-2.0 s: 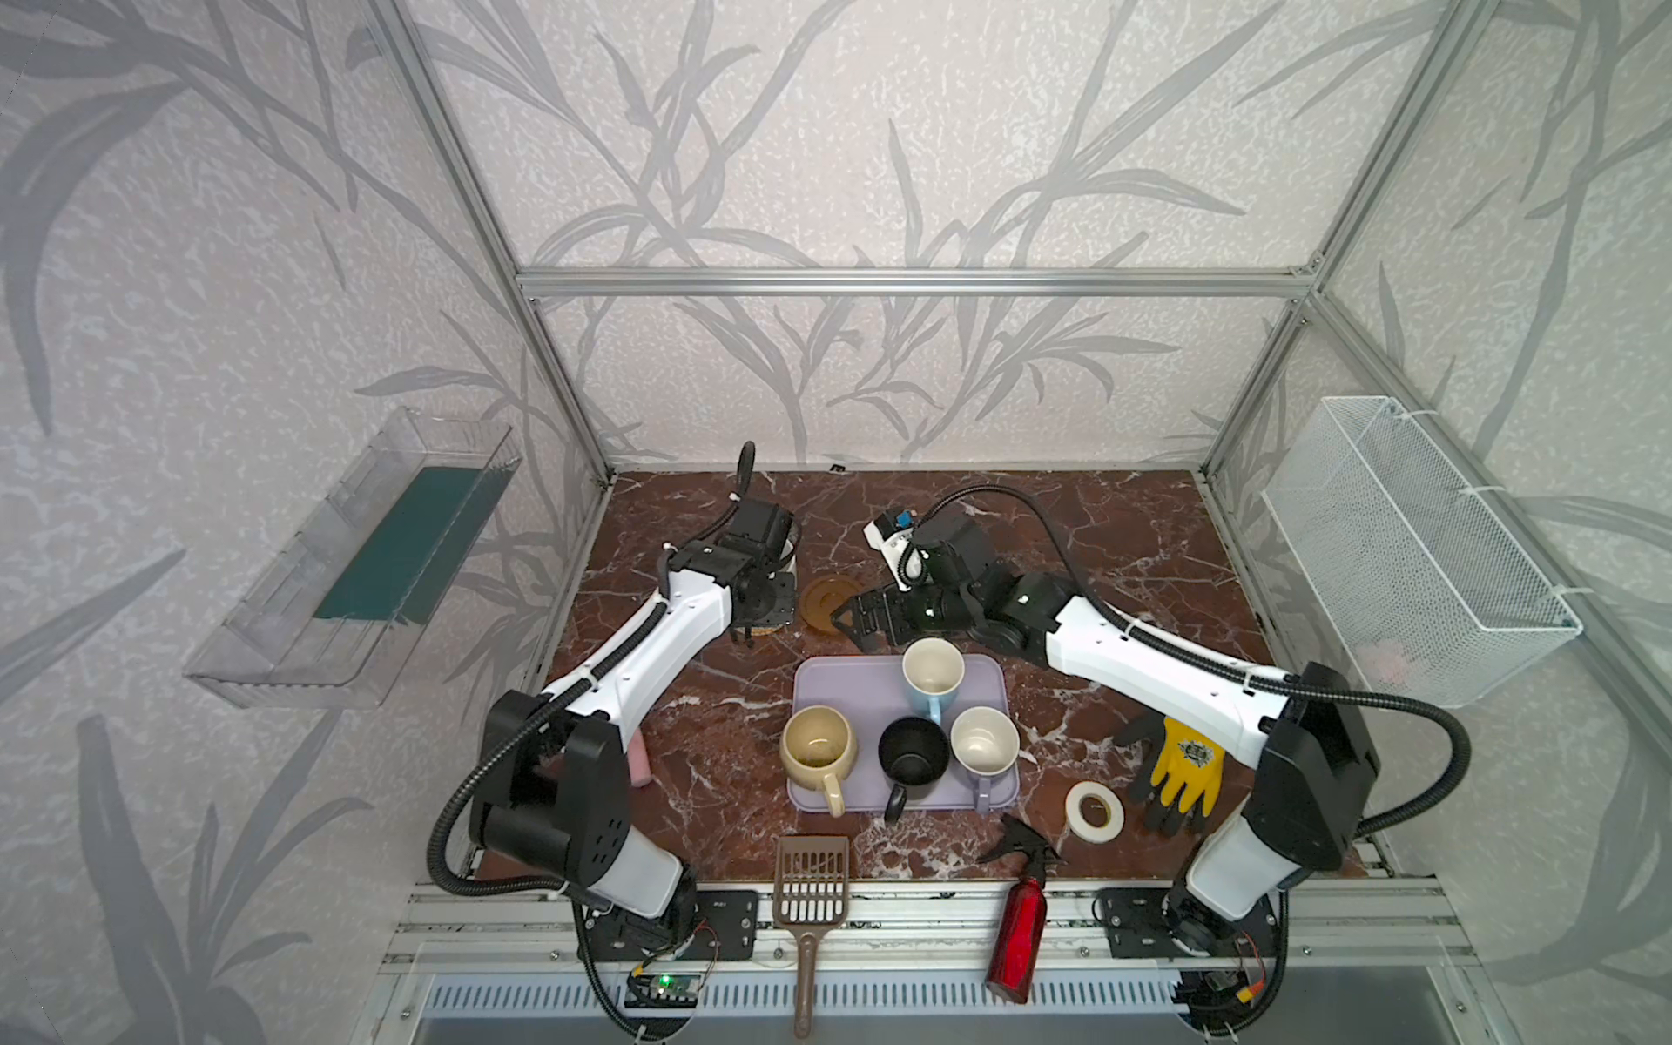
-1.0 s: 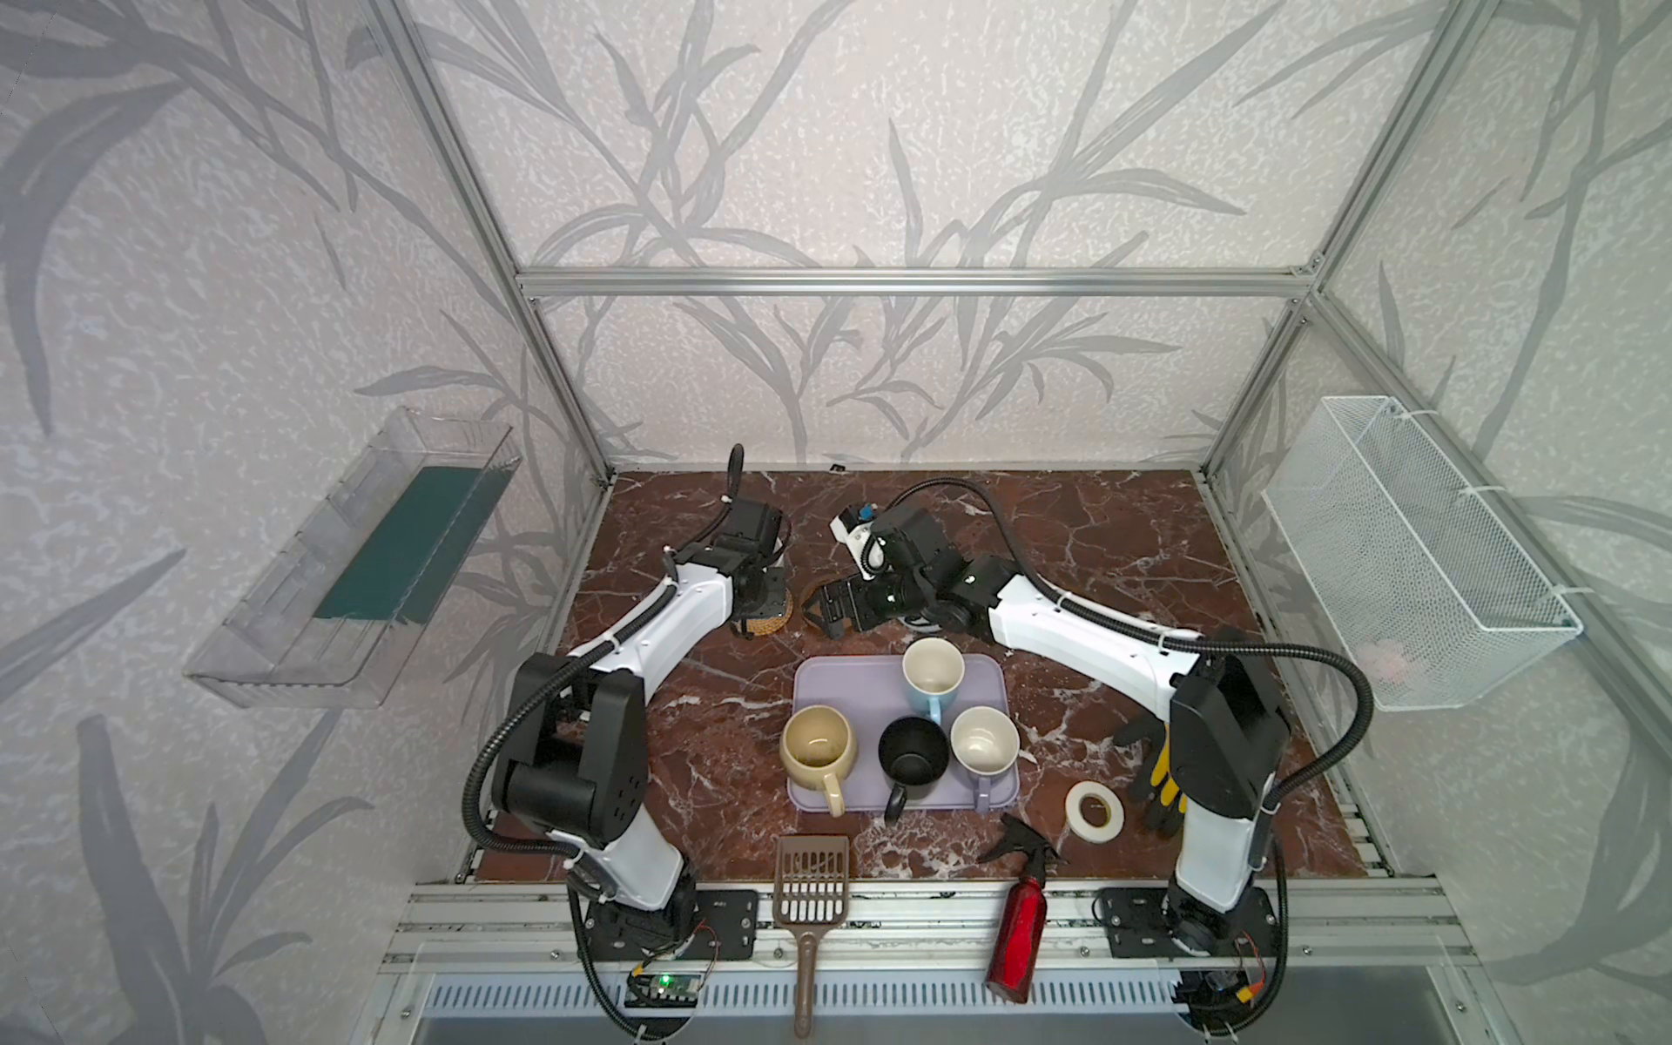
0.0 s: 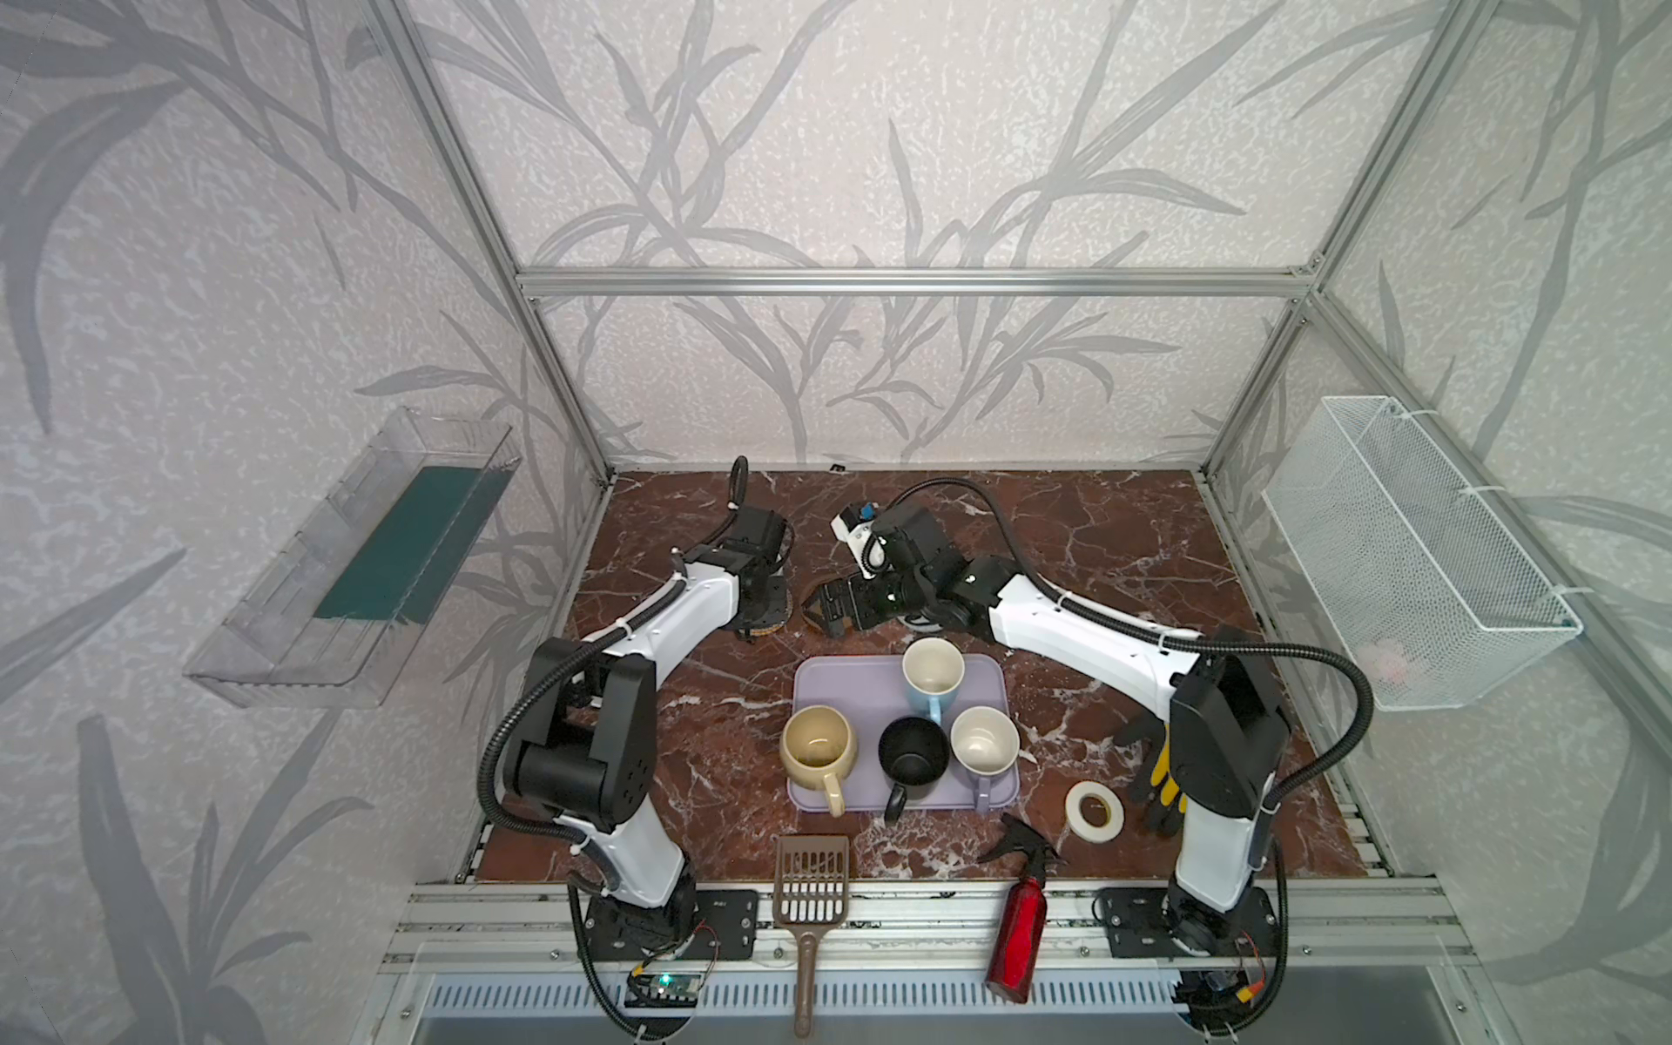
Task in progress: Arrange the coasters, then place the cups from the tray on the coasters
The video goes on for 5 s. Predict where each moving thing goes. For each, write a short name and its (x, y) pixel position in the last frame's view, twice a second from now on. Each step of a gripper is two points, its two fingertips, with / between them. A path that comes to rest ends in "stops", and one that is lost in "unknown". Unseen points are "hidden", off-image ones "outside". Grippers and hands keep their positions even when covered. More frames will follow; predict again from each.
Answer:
robot's left gripper: (749, 611)/(759, 611) (750, 618)/(760, 618) (750, 621)/(760, 620) (748, 611)/(757, 610) (754, 618)/(764, 617) (755, 619)/(766, 617) (739, 620)/(775, 615) (716, 596)/(781, 580) (747, 608)/(807, 590) (796, 643)/(846, 628) (819, 654)/(869, 642)
robot's right gripper: (805, 608)/(855, 589) (804, 606)/(854, 589) (805, 608)/(854, 592) (805, 608)/(854, 592) (806, 607)/(856, 591) (805, 607)/(855, 591) (805, 607)/(855, 591) (823, 616)/(874, 600) (886, 642)/(941, 621) (921, 693)/(977, 673) (919, 690)/(976, 671)

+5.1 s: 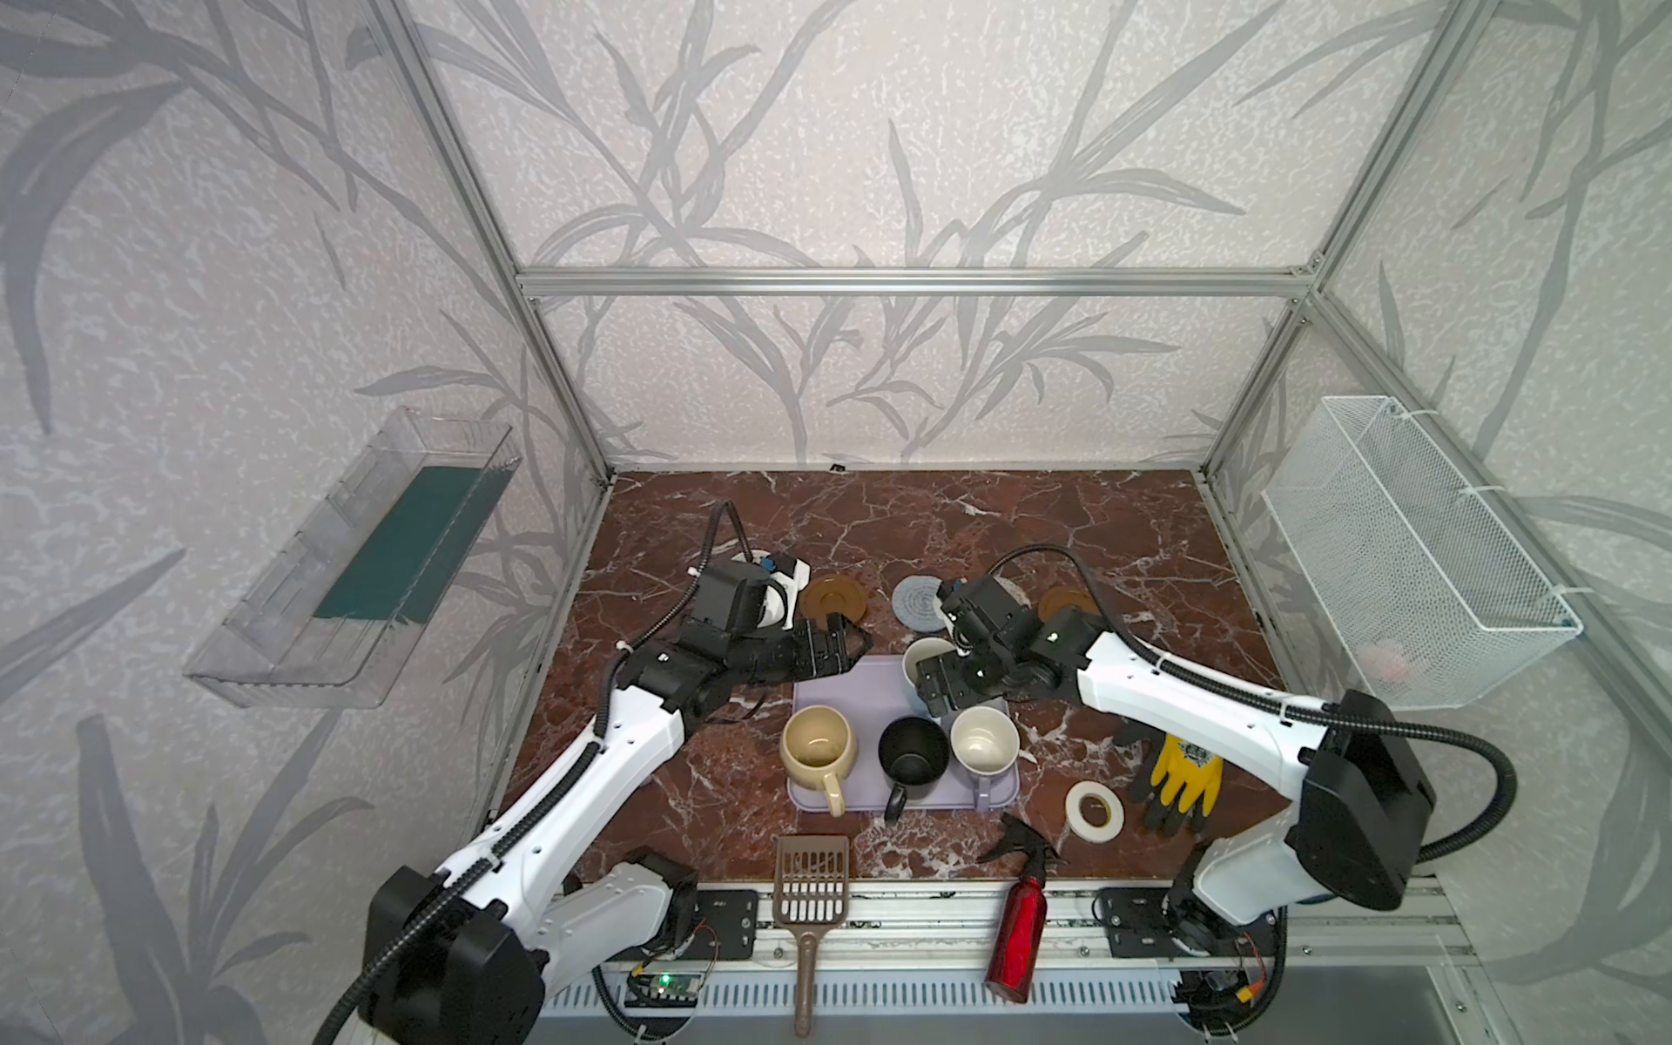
light blue mug: (933, 677) (932, 676) (930, 674) (930, 670) (930, 666) (930, 662) (932, 653) (935, 640) (927, 603) (896, 588) (852, 577)
robot's left gripper: (820, 651)/(870, 640) (822, 651)/(871, 638) (822, 648)/(871, 634) (822, 648)/(871, 632) (824, 645)/(872, 629) (824, 647)/(872, 630) (822, 645)/(870, 628) (817, 640)/(863, 618) (809, 620)/(849, 593) (791, 599)/(833, 570) (736, 589)/(779, 553)
robot's right gripper: (919, 690)/(974, 672) (917, 694)/(961, 678) (919, 699)/(958, 686) (923, 701)/(956, 689) (930, 700)/(950, 693) (936, 692)/(943, 689) (940, 688)/(947, 685) (944, 675)/(951, 672) (937, 641)/(944, 638) (903, 623)/(910, 620) (857, 600)/(865, 598)

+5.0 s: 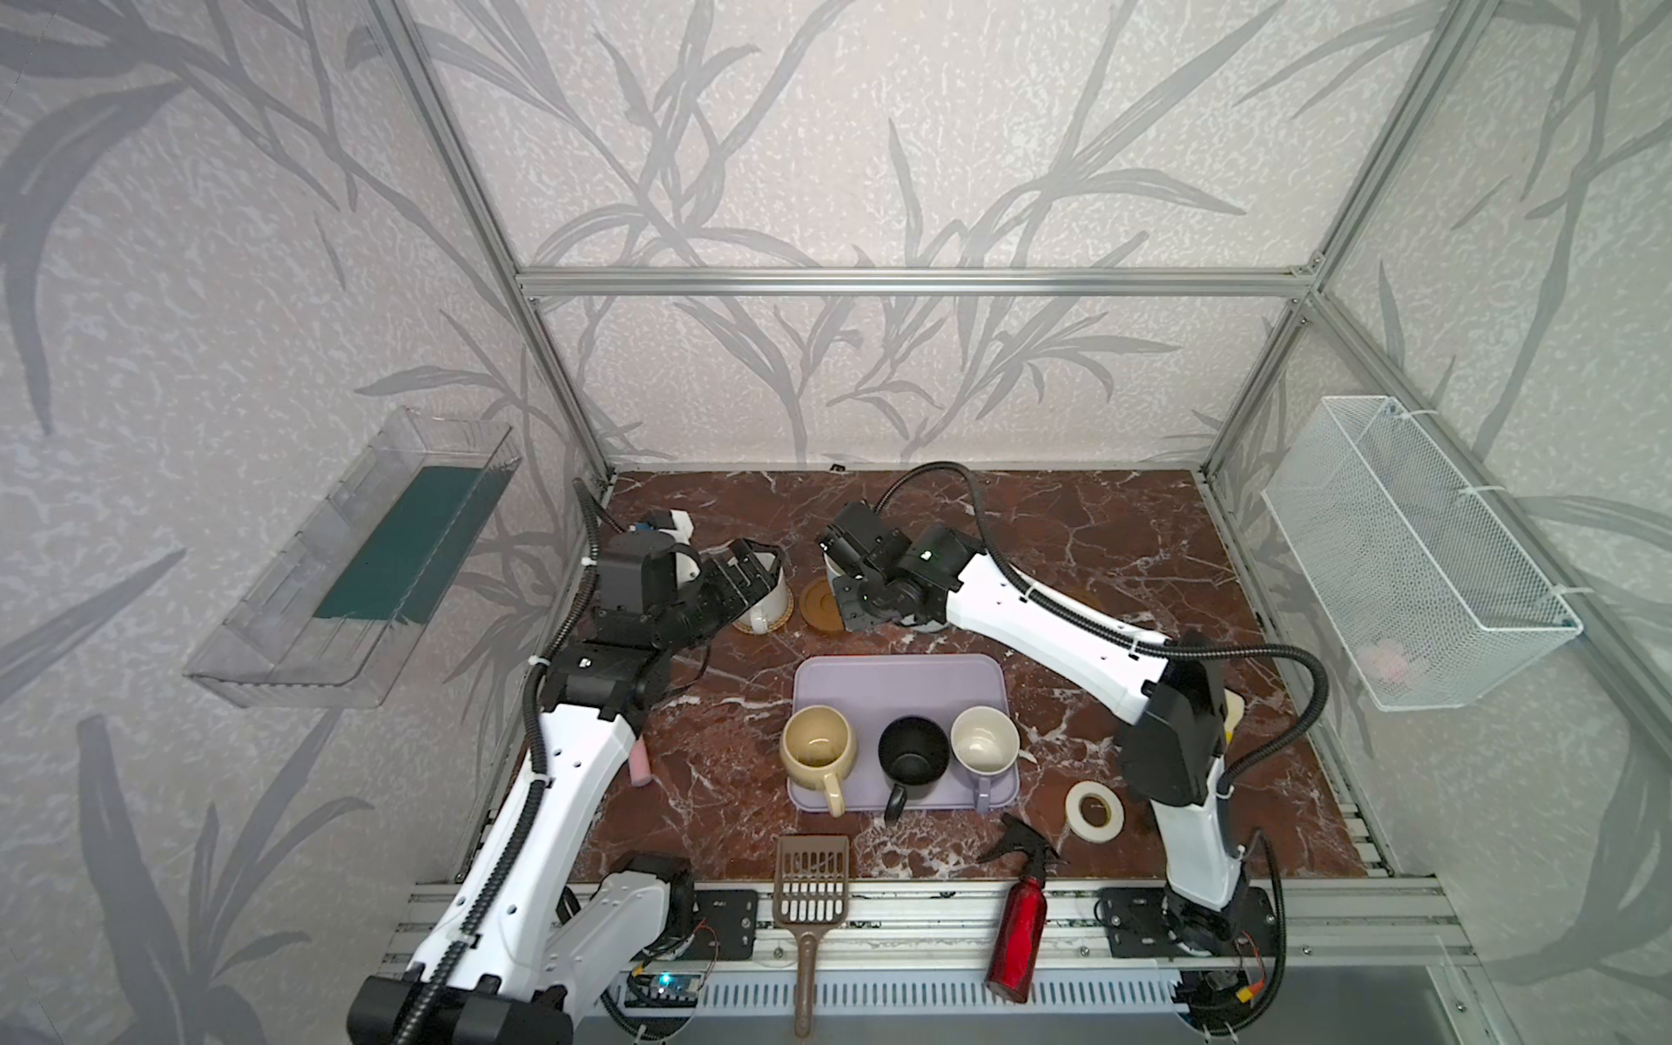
robot's left gripper: (736, 589)/(779, 553) (727, 597)/(769, 557) (724, 608)/(764, 567) (733, 617)/(770, 575) (736, 615)/(772, 573) (737, 614)/(773, 572) (738, 616)/(773, 573) (738, 614)/(773, 572) (745, 613)/(777, 572) (738, 613)/(773, 576) (746, 652)/(788, 616)
robot's right gripper: (857, 600)/(865, 598) (828, 590)/(835, 589) (832, 603)/(839, 602) (829, 607)/(836, 606) (828, 609)/(836, 608) (828, 611)/(835, 610) (820, 607)/(836, 605) (818, 606)/(837, 604) (804, 593)/(854, 587) (832, 570)/(899, 554) (922, 601)/(989, 576)

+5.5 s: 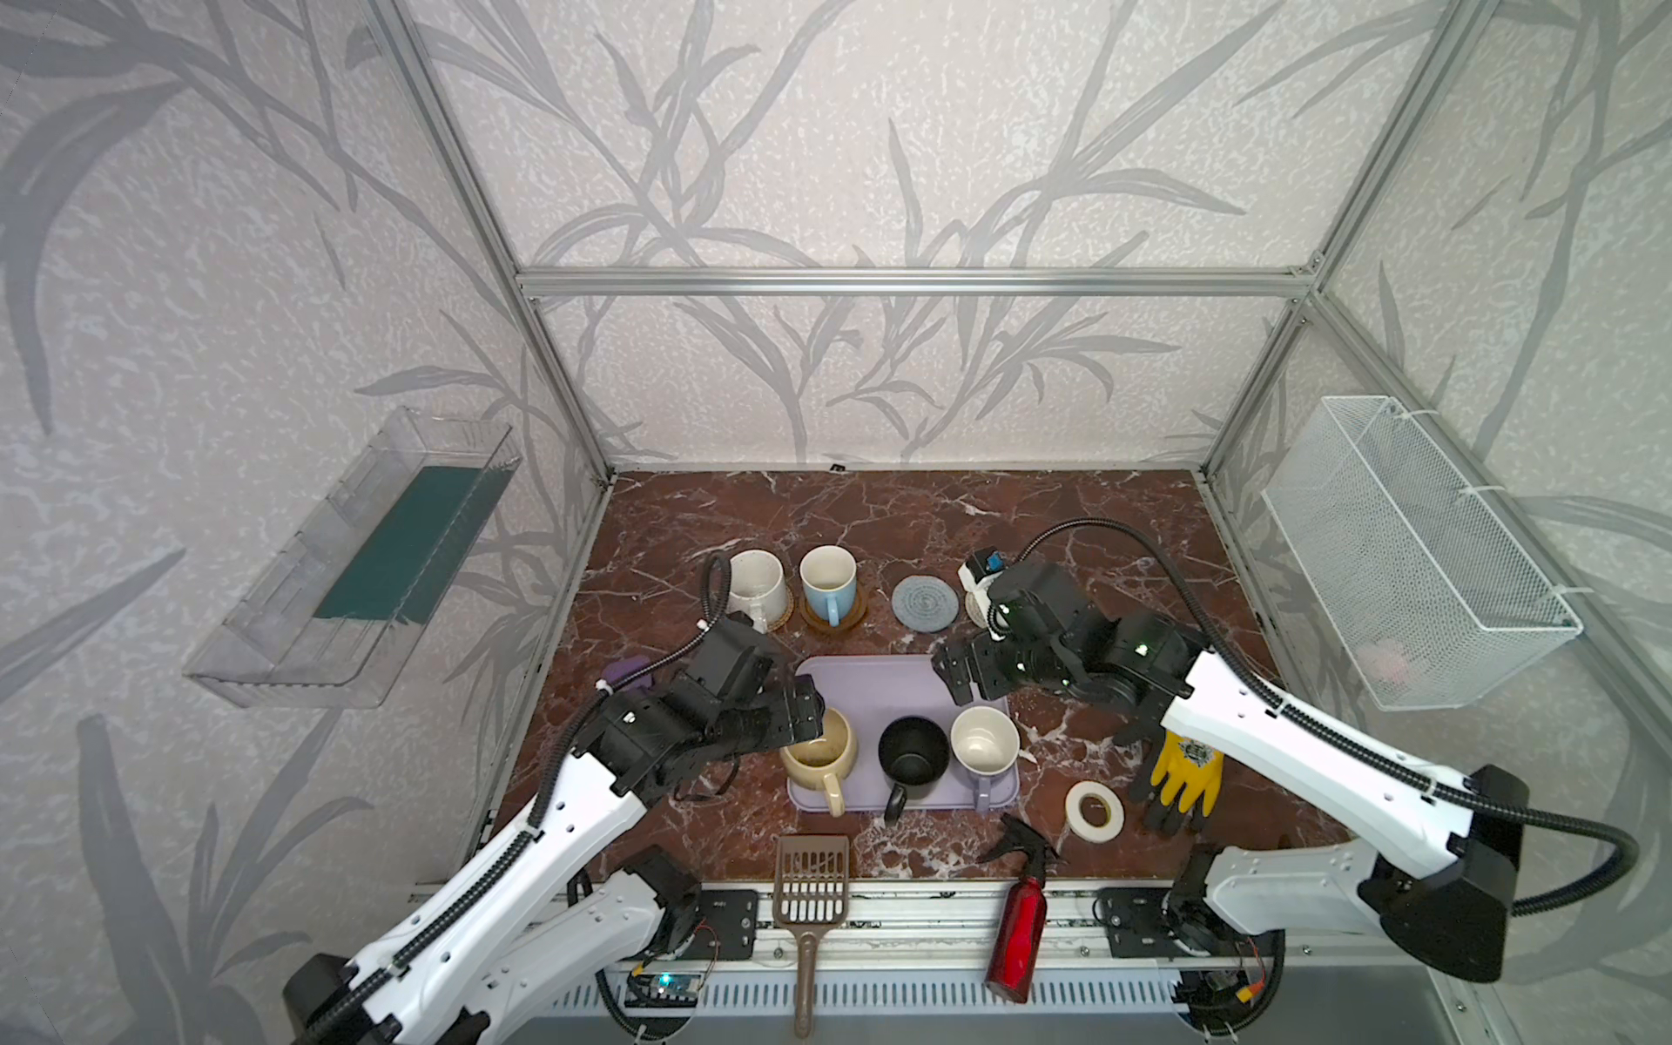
robot's left gripper: (758, 723)/(824, 706) (788, 761)/(850, 752) (797, 783)/(851, 778) (816, 794)/(853, 792) (824, 794)/(844, 793) (824, 794)/(841, 794) (822, 792)/(839, 792) (819, 791)/(830, 791) (813, 788)/(824, 788) (812, 789)/(824, 789) (800, 795)/(819, 796)
robot's right gripper: (935, 662)/(997, 637) (933, 665)/(994, 642) (928, 666)/(989, 644) (926, 668)/(987, 646) (919, 675)/(978, 652) (904, 691)/(960, 667) (902, 689)/(958, 667) (902, 698)/(959, 679) stops

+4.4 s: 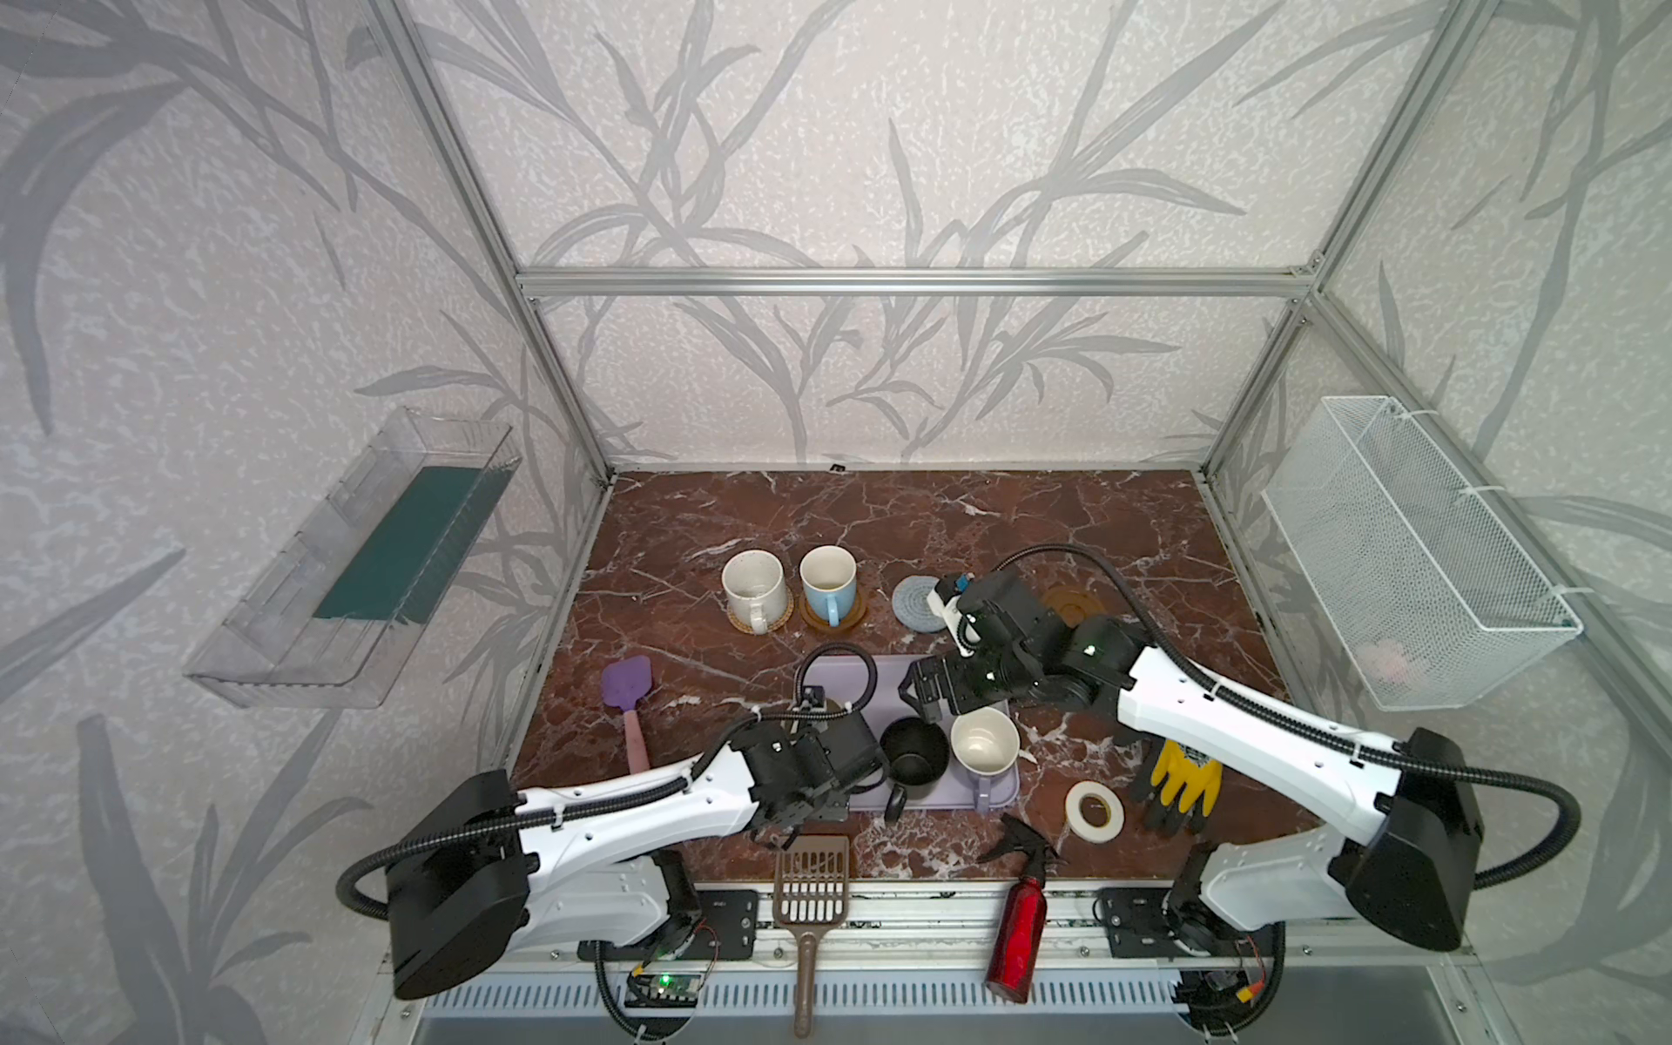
robot's left gripper: (812, 789)/(823, 789) (800, 796)/(819, 797) (804, 776)/(824, 777) (806, 778)/(821, 779) (808, 774)/(818, 775) (819, 729)/(829, 730) (853, 658)/(863, 659) (894, 616)/(904, 617) (912, 609)/(921, 610) stops
robot's right gripper: (901, 694)/(958, 675) (903, 699)/(959, 681) (906, 700)/(963, 681) (909, 698)/(966, 680) (916, 700)/(973, 681) (912, 689)/(966, 668) (942, 637)/(995, 631) (977, 589)/(1028, 596) (982, 581)/(1030, 591) (986, 591)/(1033, 603) (994, 601)/(1042, 613)

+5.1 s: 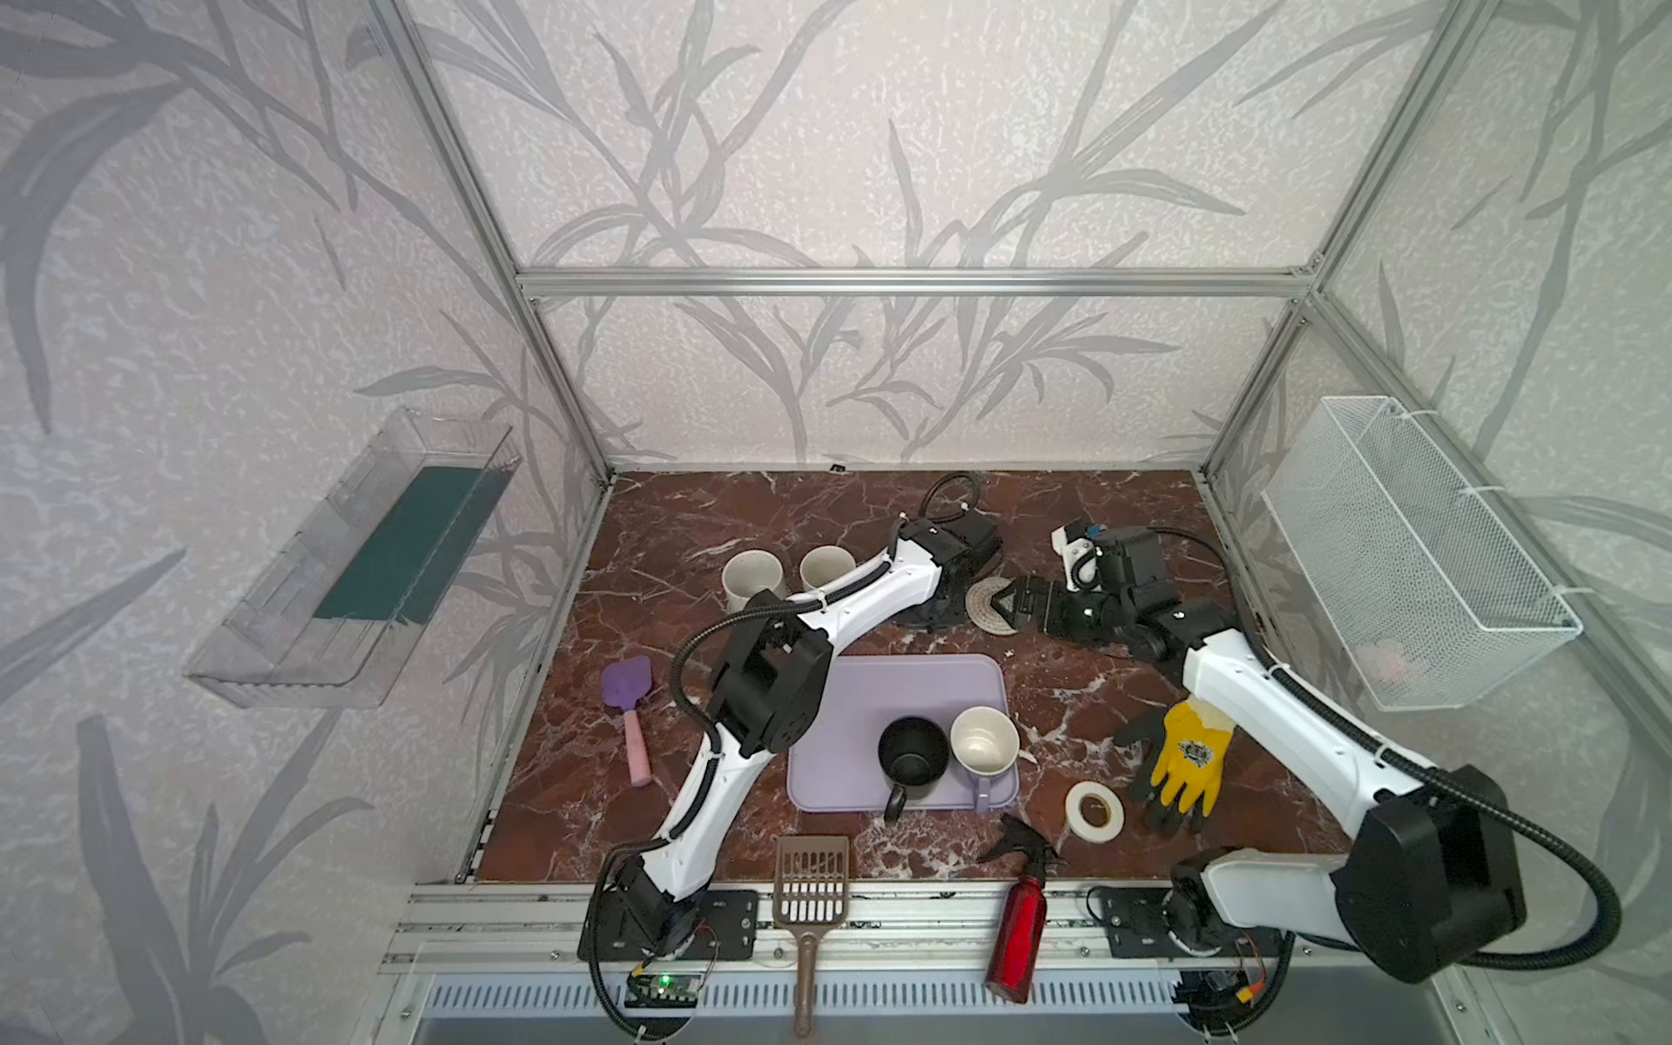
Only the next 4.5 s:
robot's left gripper: (918, 618)/(927, 619) (925, 624)/(933, 624) (927, 627)/(938, 627) (920, 635)/(942, 635) (922, 624)/(942, 625) (901, 612)/(958, 609) (898, 619)/(955, 611) (865, 628)/(916, 617) (828, 663)/(877, 646) (805, 694)/(855, 678)
robot's right gripper: (994, 601)/(1042, 613) (999, 598)/(1047, 611) (1001, 600)/(1048, 613) (999, 600)/(1046, 614) (995, 605)/(1040, 618) (989, 633)/(1038, 639) (981, 695)/(1030, 679) (944, 785)/(989, 754) (906, 826)/(953, 792) (880, 826)/(930, 793)

